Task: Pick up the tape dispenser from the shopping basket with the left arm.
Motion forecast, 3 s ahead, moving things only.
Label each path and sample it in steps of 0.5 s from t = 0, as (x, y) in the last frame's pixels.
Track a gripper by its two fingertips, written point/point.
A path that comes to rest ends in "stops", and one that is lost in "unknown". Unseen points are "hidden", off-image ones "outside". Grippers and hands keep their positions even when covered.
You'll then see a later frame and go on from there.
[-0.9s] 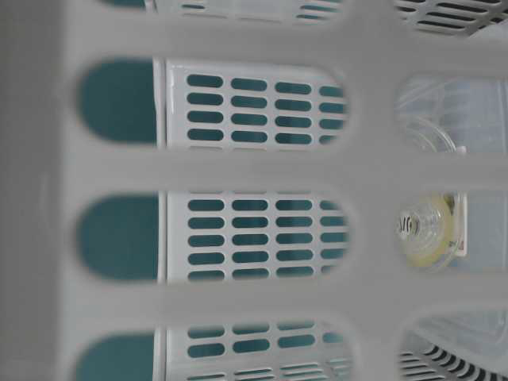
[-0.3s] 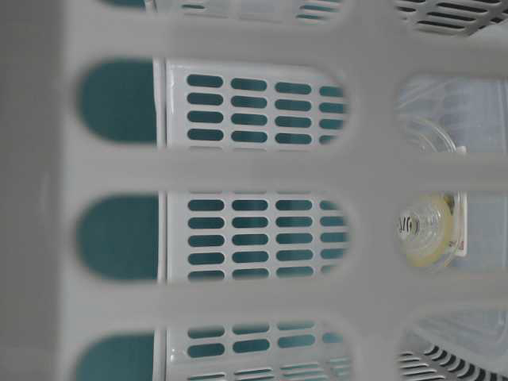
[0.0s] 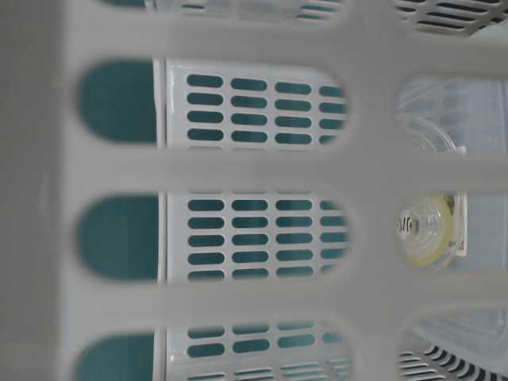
clear tape dispenser with yellowish tape: (423, 194) (423, 194) (423, 194) (420, 195) (146, 205) (43, 200) (74, 189)
black robot gripper: outside (250, 235)/(255, 253) (350, 222)/(359, 241) (421, 207)/(434, 227) (144, 219)/(152, 236) (41, 214)/(48, 230) (73, 204)/(79, 218)

